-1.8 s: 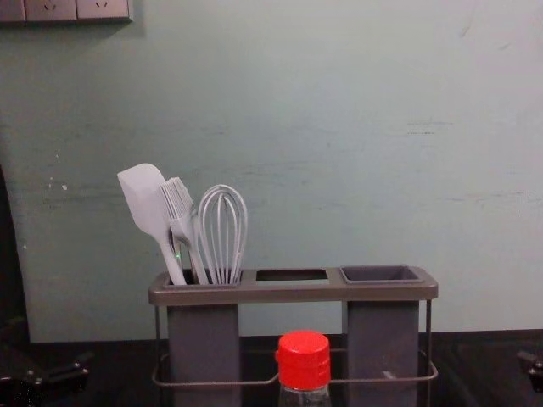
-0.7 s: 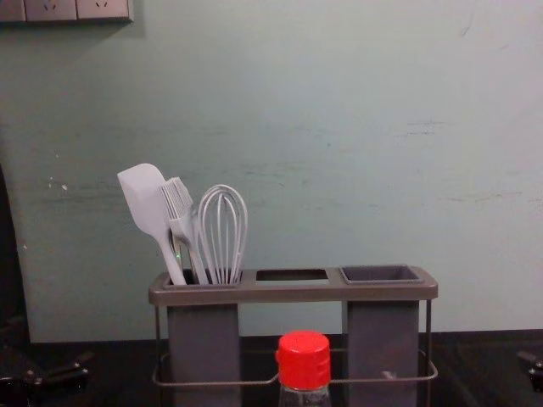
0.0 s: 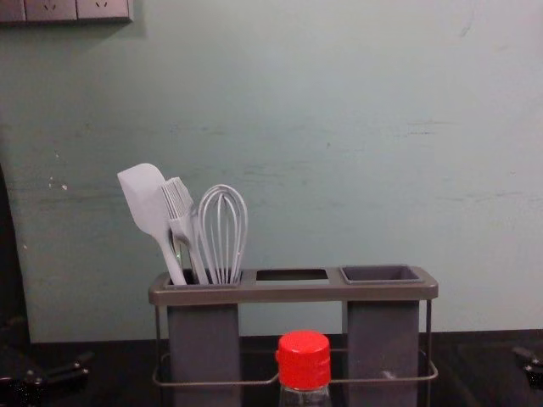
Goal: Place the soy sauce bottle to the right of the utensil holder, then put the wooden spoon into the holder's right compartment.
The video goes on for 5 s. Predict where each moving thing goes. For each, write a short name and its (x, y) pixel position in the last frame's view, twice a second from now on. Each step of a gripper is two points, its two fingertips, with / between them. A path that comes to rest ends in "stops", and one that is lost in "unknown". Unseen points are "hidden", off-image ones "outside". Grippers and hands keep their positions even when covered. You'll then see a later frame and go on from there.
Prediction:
robot's right gripper: (522, 358)/outside (532, 321)/outside outside (520, 231)/outside (413, 347)/(445, 297) (340, 393)/(377, 333) (287, 401)/(332, 339) (264, 383)/(314, 327) (267, 380)/(312, 329) (278, 366)/(302, 339) (281, 360)/(300, 338)

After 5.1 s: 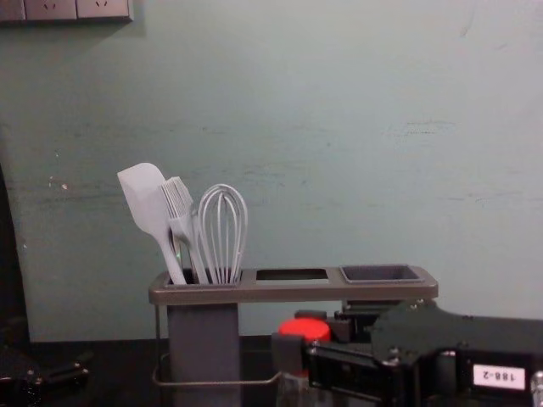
soy sauce bottle with red cap: (304, 371) (376, 348) (448, 348) (521, 348) (526, 347) (514, 346) (501, 344) (489, 343) (486, 344) (482, 345) (478, 345)
robot's right gripper: (279, 352)/(298, 331) (354, 288)/(370, 269) (516, 280)/(528, 265) outside (523, 279)/(531, 264) (506, 282)/(513, 267) (494, 280)/(503, 267) (482, 276)/(491, 264) (477, 278)/(487, 267) (475, 281)/(488, 265) (471, 288)/(495, 260)

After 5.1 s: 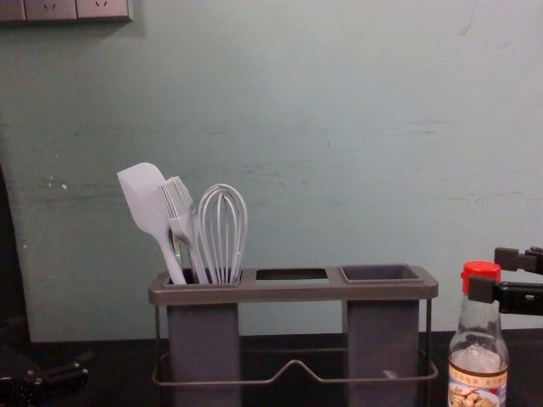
robot's right gripper: (471, 288)/(496, 259) (475, 279)/(500, 249) (499, 231)/(523, 200) (473, 317)/(497, 262) outside outside outside outside outside outside outside

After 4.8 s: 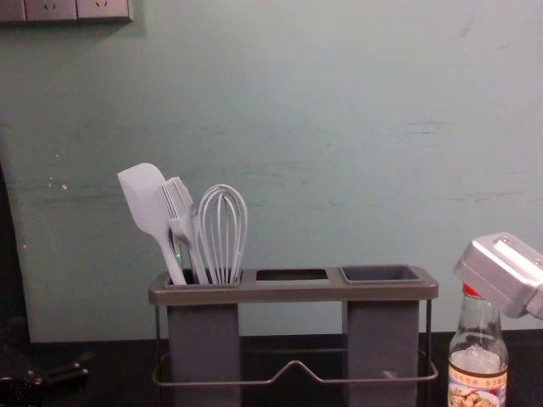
wooden spoon: hidden hidden hidden hidden hidden (413, 379) (439, 271) (418, 170) (393, 148) (371, 146) (348, 144)
robot's right gripper: outside outside outside outside outside outside/(438, 365) (367, 228)/(421, 197) (348, 106)/(404, 85) (320, 63)/(376, 45) (303, 76)/(356, 58) (300, 95)/(351, 77)

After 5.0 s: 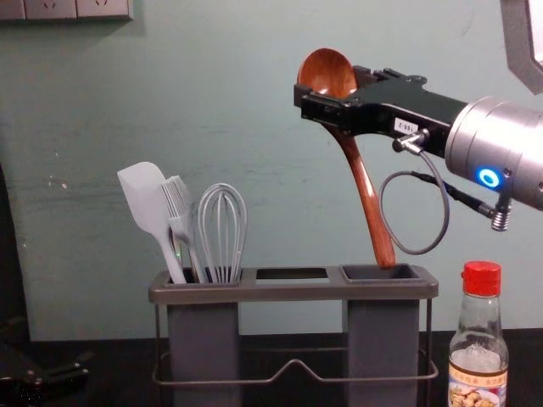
wooden spoon: (348, 144) (349, 161) (351, 179) (355, 199) (360, 216) (363, 229) (365, 236) (365, 247) (361, 273) stops
robot's right gripper: (300, 95)/(351, 77) (299, 110)/(350, 91) (299, 128)/(350, 110) (308, 148)/(359, 130) (314, 166)/(365, 147) (319, 178)/(369, 158) (326, 192)/(377, 171) (325, 193)/(377, 171) (321, 196)/(382, 170) (320, 194)/(381, 169) (344, 164)/(408, 146)

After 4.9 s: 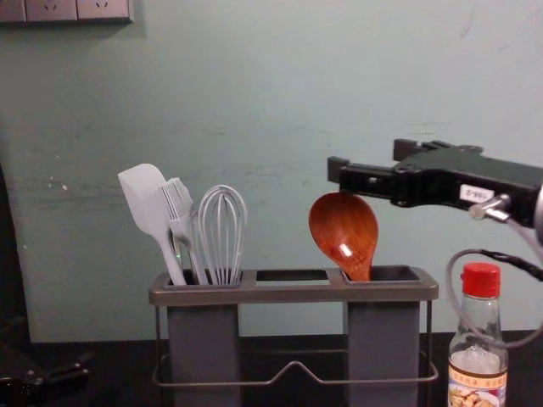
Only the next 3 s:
robot's right gripper: (334, 170)/(396, 149) (403, 165)/(473, 155) (480, 222)/outside (529, 328)/outside (519, 359)/outside stops

